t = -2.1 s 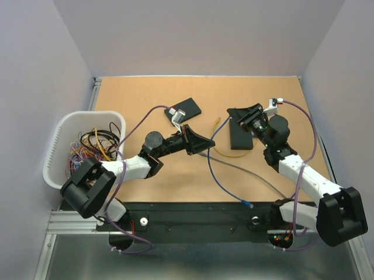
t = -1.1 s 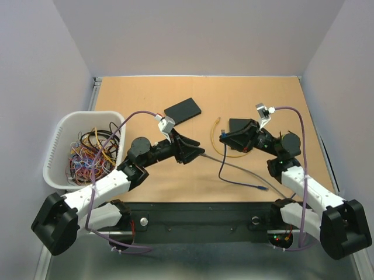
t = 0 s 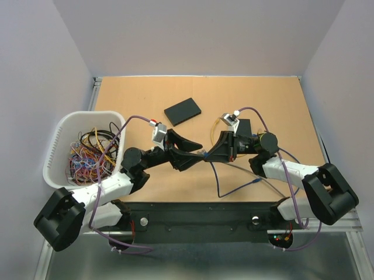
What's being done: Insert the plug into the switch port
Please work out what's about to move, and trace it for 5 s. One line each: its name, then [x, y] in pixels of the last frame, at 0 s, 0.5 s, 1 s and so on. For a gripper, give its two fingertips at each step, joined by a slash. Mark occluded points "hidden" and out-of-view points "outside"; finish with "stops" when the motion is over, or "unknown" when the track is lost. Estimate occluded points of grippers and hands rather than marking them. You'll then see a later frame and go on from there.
short blue ethernet cable: [220, 192] [217, 193] [215, 192] [214, 192] stops
robot's left gripper: [202, 145]/[204, 156] [202, 148]/[203, 151] [199, 145]/[199, 145] [192, 140]/[192, 140] stops
robot's right gripper: [203, 158]/[202, 158] [200, 158]/[199, 158] [202, 158]/[195, 153] [202, 133]/[208, 124] [192, 153]/[200, 145] [194, 149]/[200, 144] [192, 148]/[198, 144] [193, 146]/[196, 144] stops

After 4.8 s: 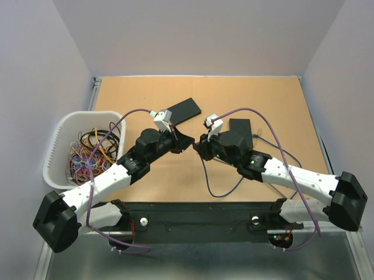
short blue ethernet cable: [212, 194] [212, 194] [221, 195] [210, 166] [203, 156] [203, 171] [200, 190] [196, 199] [196, 202] stops
black network switch: [183, 111] [183, 111] [183, 111] [183, 111] [184, 116] [185, 123] [180, 130] [177, 133] [178, 134] stops
robot's left gripper: [193, 139]/[193, 139] [187, 137]/[199, 137] [173, 110]/[184, 108] [173, 99]/[183, 97] [178, 105]/[186, 103] [176, 125]/[183, 123] [172, 126]/[180, 125] [171, 128]/[179, 127] stops
robot's right gripper: [193, 145]/[195, 144] [194, 145]/[196, 143] [206, 142]/[208, 142] [208, 112]/[210, 112] [204, 107]/[205, 107] [198, 128]/[200, 127] [189, 143]/[190, 142] [183, 151]/[185, 150] stops

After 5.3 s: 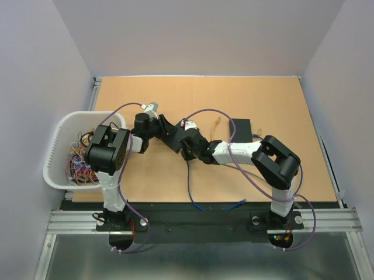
short blue ethernet cable: [196, 204] [197, 204] [198, 204] [200, 204] [203, 204] [206, 204] [205, 204] [202, 206] stops
black network switch: [179, 135] [180, 135] [181, 135] [183, 136] [183, 136] [183, 137] [184, 138] [185, 141] stops
robot's left gripper: [172, 130]/[177, 129] [172, 129]/[177, 129] [173, 129]/[177, 129] [175, 130]/[180, 130] [175, 133]/[180, 133] [174, 134]/[179, 133] [176, 134]/[184, 133] [173, 139]/[181, 137] [167, 136]/[177, 134] stops
robot's right gripper: [183, 153]/[185, 152] [183, 152]/[185, 151] [184, 152]/[185, 151] [186, 152]/[187, 151] [187, 153]/[188, 151] [186, 152]/[188, 151] [187, 153]/[189, 152] [191, 137]/[204, 132] [213, 118]/[224, 118] [211, 124]/[216, 124] [209, 127]/[209, 127]

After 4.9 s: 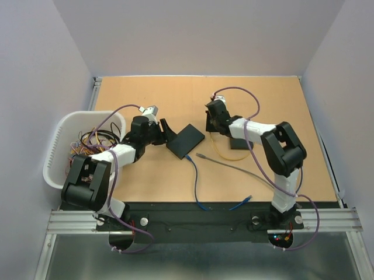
yellow ethernet cable: [230, 159] [237, 170] [234, 167] [234, 166] [233, 167] [232, 169] [231, 171] [231, 171] [230, 172] [230, 173] [232, 175]
robot's left gripper: [167, 136]/[176, 135] [179, 134]/[186, 136] [192, 140]/[196, 143] [195, 140]/[197, 142] [197, 141]/[197, 141] [193, 141]/[193, 141] [192, 145]/[192, 145] [192, 145]/[192, 145] [192, 145]/[192, 145] [192, 145]/[192, 145] [182, 140]/[189, 138]
robot's right gripper: [209, 126]/[209, 126] [204, 153]/[204, 153] [201, 153]/[201, 153] [200, 153]/[200, 153] [200, 152]/[200, 152] [205, 141]/[210, 137] [196, 153]/[200, 150] [193, 155]/[197, 152] [191, 153]/[194, 151] [192, 153]/[193, 152] [202, 151]/[203, 150]

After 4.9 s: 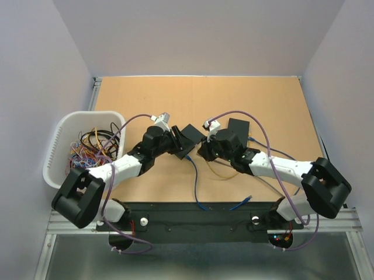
robot's left gripper: [186, 143]/[193, 141] [175, 132]/[181, 129] [175, 134]/[181, 132] [177, 134]/[183, 131] [176, 134]/[181, 132] [173, 132]/[179, 130] [173, 132]/[179, 131] [175, 133]/[181, 132] stops
robot's right gripper: [199, 151]/[200, 150] [207, 148]/[209, 148] [199, 150]/[201, 149] [195, 155]/[197, 154] [194, 153]/[195, 152] [190, 151]/[192, 150] [189, 152]/[191, 151] [190, 152]/[192, 151] [191, 152]/[192, 151] [191, 152]/[192, 151] [189, 154]/[190, 153]

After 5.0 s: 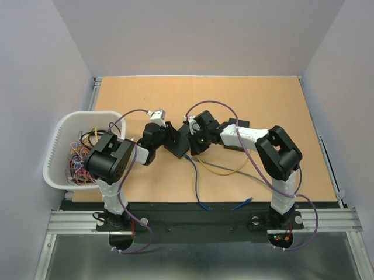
short blue ethernet cable: [202, 204] [164, 206] [164, 206] [164, 206] [164, 206] [172, 205] [173, 205] stops
black network switch: [182, 141] [173, 142] [173, 142] [173, 142] [171, 143] [171, 142] [173, 141] stops
yellow ethernet cable: [228, 173] [224, 168] [227, 172] [228, 173] [224, 168] [224, 167] [228, 173] [227, 173] [226, 171] stops
robot's left gripper: [175, 134]/[181, 133] [185, 136]/[190, 136] [187, 140]/[193, 139] [162, 129]/[170, 126] [161, 133]/[169, 131] [160, 139]/[169, 136] [162, 138]/[170, 135] stops
robot's right gripper: [189, 154]/[190, 153] [180, 153]/[181, 152] [187, 151]/[188, 150] [190, 152]/[191, 150] [184, 147]/[185, 147] [182, 142]/[183, 141] [189, 149]/[191, 148] [185, 156]/[186, 155] [184, 152]/[186, 151] stops

